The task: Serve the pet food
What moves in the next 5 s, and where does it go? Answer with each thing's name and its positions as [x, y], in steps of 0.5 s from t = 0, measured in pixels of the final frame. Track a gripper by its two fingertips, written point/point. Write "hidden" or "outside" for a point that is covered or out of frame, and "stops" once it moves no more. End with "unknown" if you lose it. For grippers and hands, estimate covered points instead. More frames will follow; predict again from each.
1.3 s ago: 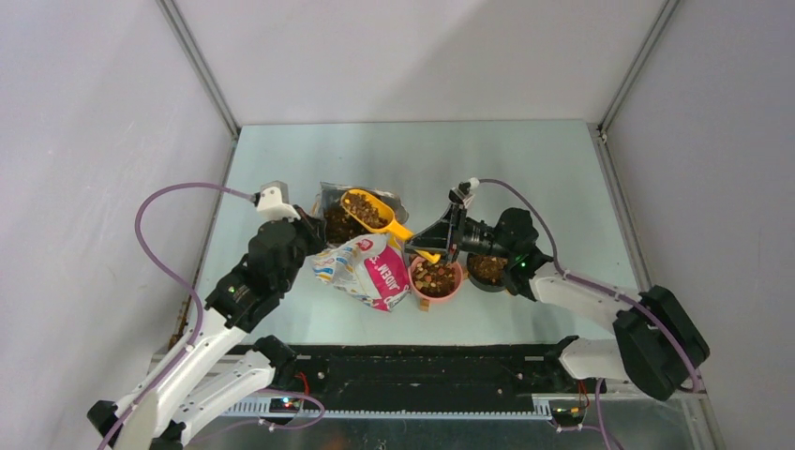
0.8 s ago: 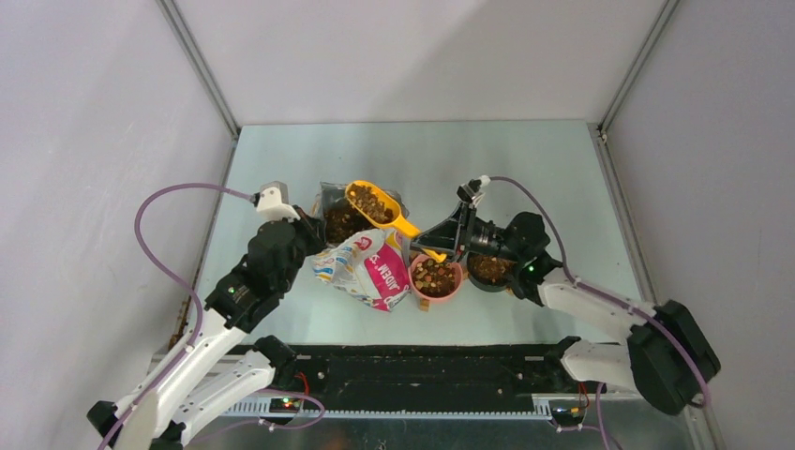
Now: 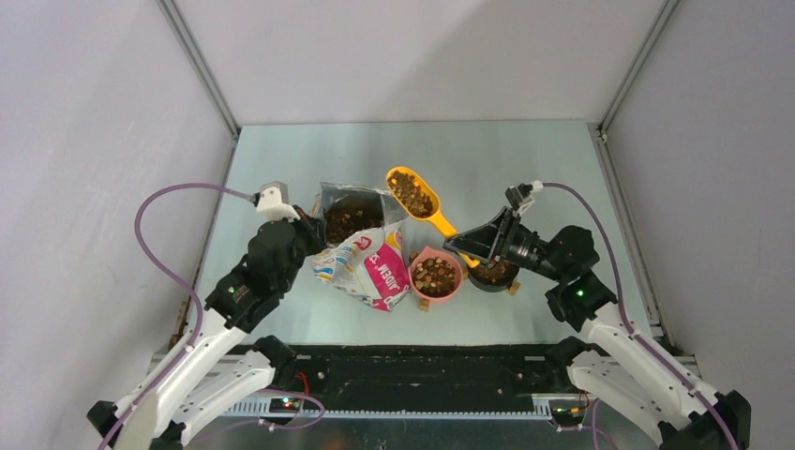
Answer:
yellow scoop: [425, 209] [454, 229] [482, 248] [508, 267] [508, 276] [510, 277] [513, 274] stops
robot's right gripper: [445, 239]/[444, 242] [475, 244]/[475, 247] [497, 265]/[500, 269] [507, 288]/[511, 294] [506, 294]/[511, 299] [504, 293]/[510, 298] [507, 288]/[513, 293] [514, 290]/[521, 295] [517, 289]/[525, 293] [522, 289]/[530, 292] [515, 290]/[524, 292]

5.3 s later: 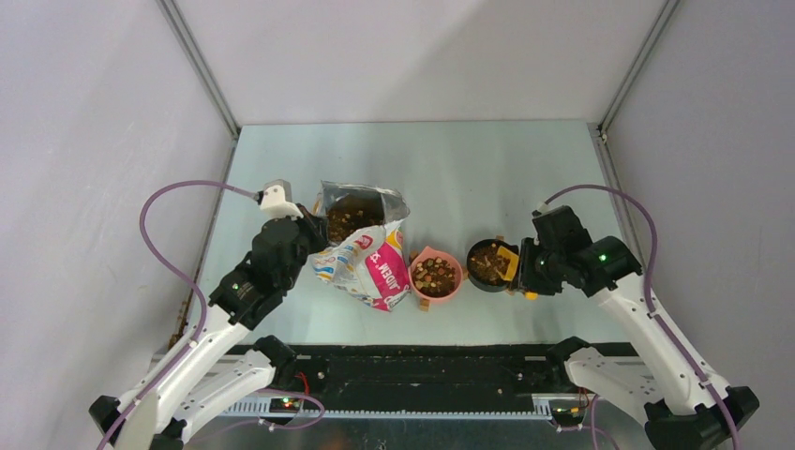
yellow scoop: [515, 270] [517, 267] [518, 265] [519, 262] [521, 252] [535, 228] [544, 238] [549, 254] [558, 262] stops
robot's left gripper: [326, 218]/[326, 218] [326, 218]/[326, 218] [325, 218]/[325, 218] [325, 218]/[325, 218] [324, 219]/[324, 219] [320, 222]/[320, 222] [317, 225]/[317, 225] [319, 223]/[319, 223] [293, 223]/[327, 209] [282, 197]/[320, 183] [300, 189]/[328, 183]
robot's right gripper: [514, 288]/[522, 289] [519, 284]/[529, 285] [521, 280]/[530, 281] [521, 282]/[531, 282] [518, 276]/[528, 277] [526, 244]/[532, 249] [538, 249]/[540, 256] [539, 259]/[547, 278] [540, 257]/[560, 285] [492, 243]/[523, 252] [386, 268]/[411, 244]

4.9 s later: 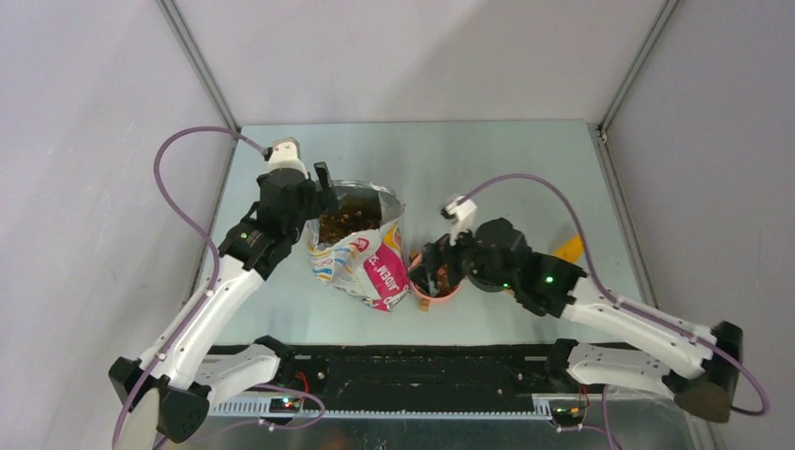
pet food bag: [358, 245] [353, 235] [348, 226] [345, 216] [348, 214] [351, 215] [353, 216] [355, 220] [356, 222] [365, 216] [359, 213]
robot's left gripper: [296, 195]/[331, 188] [305, 187]/[319, 184] [264, 198]/[264, 197] [242, 233]/[242, 233] [264, 213]/[300, 202] [291, 162]/[310, 174] [316, 160]/[325, 181] [314, 180]/[321, 194] [315, 196]/[315, 196] [339, 222]/[339, 222] [356, 255]/[356, 255]
robot's right gripper: [408, 272]/[434, 251] [357, 244]/[376, 224] [353, 225]/[353, 225] [379, 181]/[379, 181] [385, 182]/[385, 182] [385, 184]/[385, 184] [385, 185]/[385, 185] [387, 186]/[387, 186] [389, 182]/[389, 182] [372, 157]/[372, 157] [365, 152]/[365, 152]

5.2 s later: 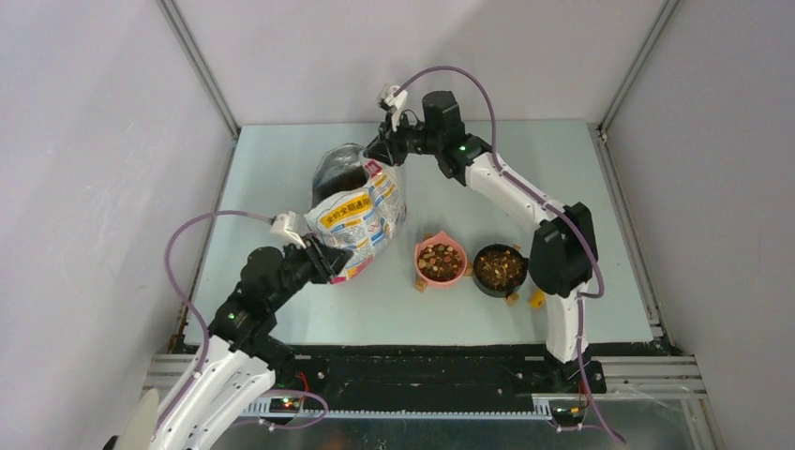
pet food bag: [358, 213] [358, 212] [358, 211] [364, 219] [366, 239] [366, 253] [371, 258] [373, 264] [368, 269] [363, 273] [371, 273]
robot's left gripper: [345, 251]/[351, 251] [310, 238]/[342, 237] [310, 216]/[345, 221] [348, 227]/[348, 227] [353, 259]/[353, 259] [327, 269]/[327, 269] [341, 278]/[341, 278] [344, 285]/[344, 285] [326, 280]/[326, 280] [317, 282]/[319, 282] [331, 268]/[342, 274]
robot's right gripper: [365, 152]/[368, 147] [403, 136]/[423, 114] [408, 156]/[421, 139] [381, 166]/[391, 150] [388, 174]/[388, 174] [402, 191]/[402, 191] [424, 213]/[421, 200] [406, 230]/[397, 195] [399, 219]/[399, 219] [403, 231]/[403, 231] [403, 232]/[403, 232]

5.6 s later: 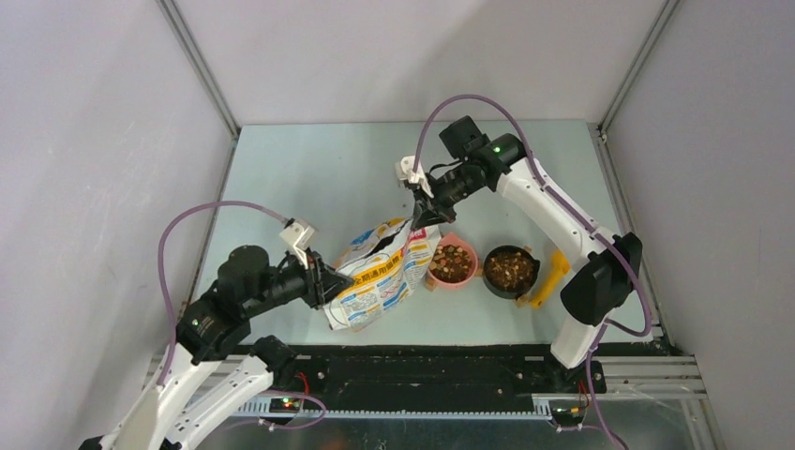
robot's left gripper: [350, 277]/[354, 280] [357, 273]/[357, 273] [352, 275]/[352, 275] [352, 277]/[352, 277] [344, 274]/[344, 274] [334, 260]/[334, 260] [336, 266]/[336, 266] [333, 268]/[333, 268] [333, 271]/[333, 271] stops
robot's right gripper: [413, 227]/[413, 227] [422, 216]/[422, 216] [434, 224]/[431, 212] [423, 228]/[419, 218] [424, 227]/[424, 227] [426, 234]/[425, 233] [418, 248]/[409, 225] [390, 245]/[389, 242] [394, 250]/[390, 235] [371, 278]/[361, 252] [357, 264]/[357, 264]

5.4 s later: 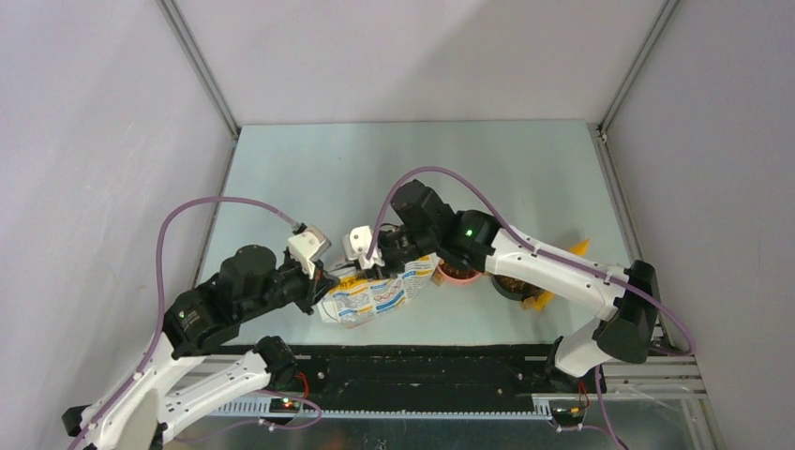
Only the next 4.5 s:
robot's right gripper: [356, 278]/[351, 262] [336, 279]/[336, 279] [344, 279]/[341, 272] [357, 273]/[352, 260] [365, 269]/[363, 264] [372, 262]/[372, 262] [386, 254]/[386, 254] [399, 238]/[399, 238] [409, 242]/[405, 227] [414, 234]/[414, 234]

